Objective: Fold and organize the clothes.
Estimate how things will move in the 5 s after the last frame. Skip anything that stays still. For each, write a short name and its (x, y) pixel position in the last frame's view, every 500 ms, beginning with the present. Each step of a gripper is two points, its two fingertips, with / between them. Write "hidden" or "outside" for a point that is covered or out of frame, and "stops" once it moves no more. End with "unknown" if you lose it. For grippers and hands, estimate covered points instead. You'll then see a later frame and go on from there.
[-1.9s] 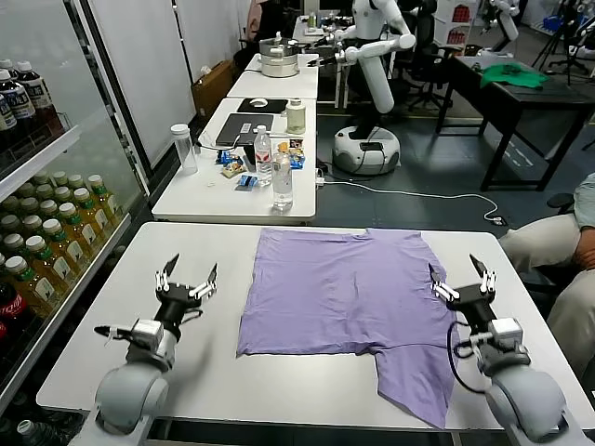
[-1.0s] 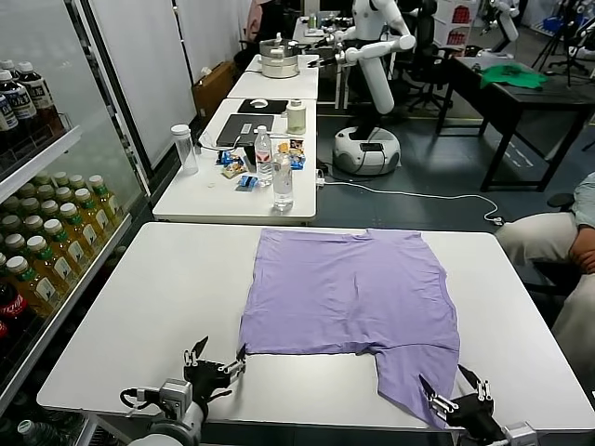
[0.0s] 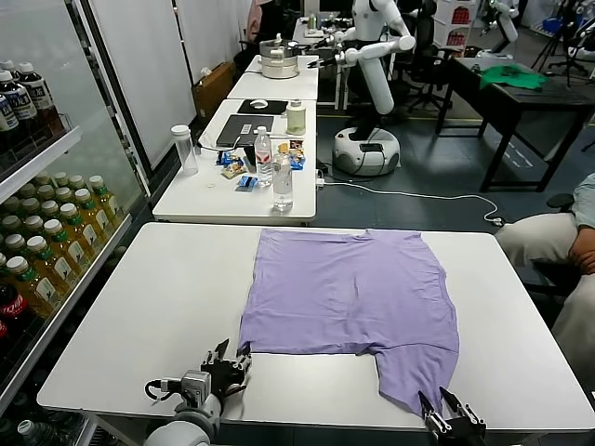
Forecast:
purple T-shirt: (355, 305) (350, 307) (336, 321) (328, 317) (327, 310) (327, 304) (327, 301) (327, 301) (327, 301) (325, 301) (322, 310)
robot's left gripper: (230, 346)/(248, 349) (231, 352)/(233, 352) (204, 378)/(207, 379) (203, 359)/(206, 359) (216, 325)/(218, 325) (222, 311)/(224, 311) (217, 307)/(226, 309) (187, 309)/(216, 312) (192, 333)/(222, 335) (206, 338)/(216, 339) (197, 351)/(199, 351)
robot's right gripper: (436, 395)/(423, 397) (431, 389)/(428, 389) (434, 401)/(431, 402) (430, 362)/(427, 363) (427, 336)/(424, 336) (420, 322)/(417, 323) (421, 318)/(407, 321) (450, 328)/(415, 334) (444, 345)/(413, 349) (423, 351)/(414, 352) (427, 364)/(424, 364)

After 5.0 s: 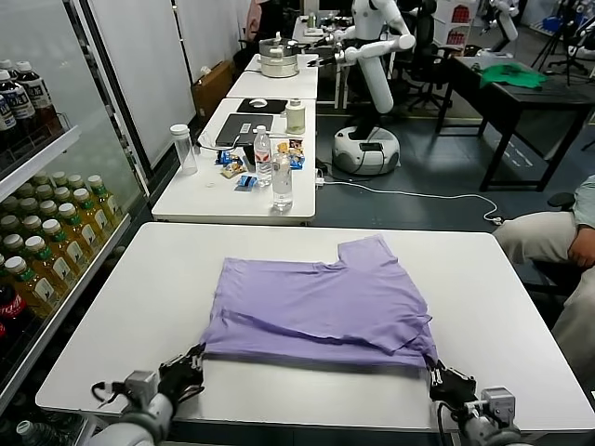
purple T-shirt: (322, 310) (311, 333) (311, 337) (311, 338) (311, 338) (311, 338) (310, 337) (307, 334) (304, 338) (303, 347) (303, 350)
robot's left gripper: (197, 351)/(199, 351) (170, 368)/(181, 369) (160, 321)/(194, 326) (172, 286)/(206, 292) (183, 275)/(213, 281) (187, 273)/(216, 279) (200, 277)/(214, 280) (200, 275)/(202, 276) (193, 288)/(194, 288) (189, 315)/(191, 316) (170, 308)/(190, 312)
robot's right gripper: (427, 364)/(424, 364) (430, 371)/(418, 373) (433, 308)/(398, 313) (403, 252)/(370, 255) (393, 246)/(363, 246) (388, 250)/(360, 249) (375, 254)/(364, 253) (373, 245)/(371, 245) (391, 267)/(389, 267) (402, 299)/(399, 299) (420, 307)/(396, 309)

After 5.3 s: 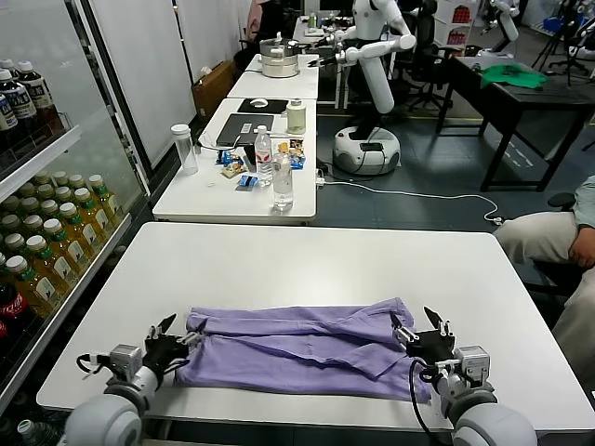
purple T-shirt: (303, 350) (303, 350) (290, 348) (235, 340) (229, 337) (249, 337) (249, 340) (249, 340) (249, 340) (204, 329) (158, 315)
robot's left gripper: (174, 319)/(207, 323) (183, 333)/(214, 333) (196, 335)/(206, 335) (107, 297)/(111, 297) (195, 293)/(198, 293) (260, 295)/(273, 297) (192, 308)/(228, 311) (172, 328)/(207, 328) (194, 336)/(207, 335) (160, 311)/(163, 311) (115, 274)/(118, 275)
robot's right gripper: (426, 312)/(388, 317) (425, 317)/(386, 322) (425, 318)/(385, 323) (427, 315)/(386, 320) (437, 318)/(396, 322) (438, 319)/(397, 323) (432, 320)/(392, 325) stops

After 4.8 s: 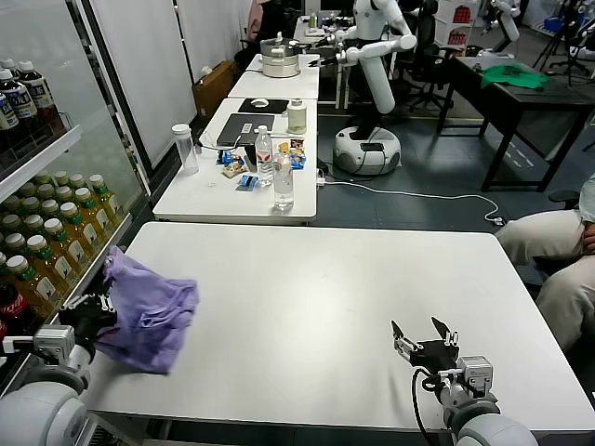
purple T-shirt: (141, 313) (182, 319) (226, 325) (270, 332) (279, 334) (278, 334) (318, 321) (331, 324) (336, 325) stops
robot's left gripper: (105, 281)/(108, 281) (208, 294)/(210, 295) (272, 276)/(289, 277) (189, 261)/(231, 265) (167, 276)/(211, 281) (166, 282)/(209, 287) (168, 278)/(211, 285) (179, 280)/(220, 288) (190, 270)/(230, 280) (190, 254)/(230, 266) (194, 248)/(232, 259)
robot's right gripper: (432, 321)/(392, 325) (434, 323)/(395, 326) (440, 317)/(400, 321) (408, 312)/(371, 315) (350, 319)/(318, 322) (329, 325)/(317, 325) (362, 307)/(359, 307) (406, 296)/(388, 298) (439, 271)/(402, 277) (456, 256)/(417, 263) (462, 252)/(423, 258)

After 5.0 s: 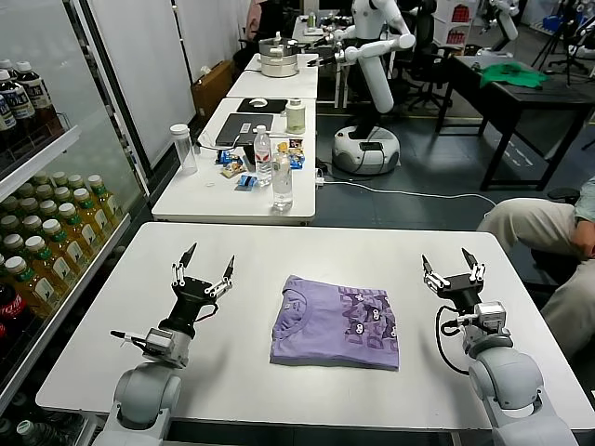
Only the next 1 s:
robot's left gripper: (194, 248)/(232, 259) (195, 243)/(232, 255) (185, 232)/(224, 245)

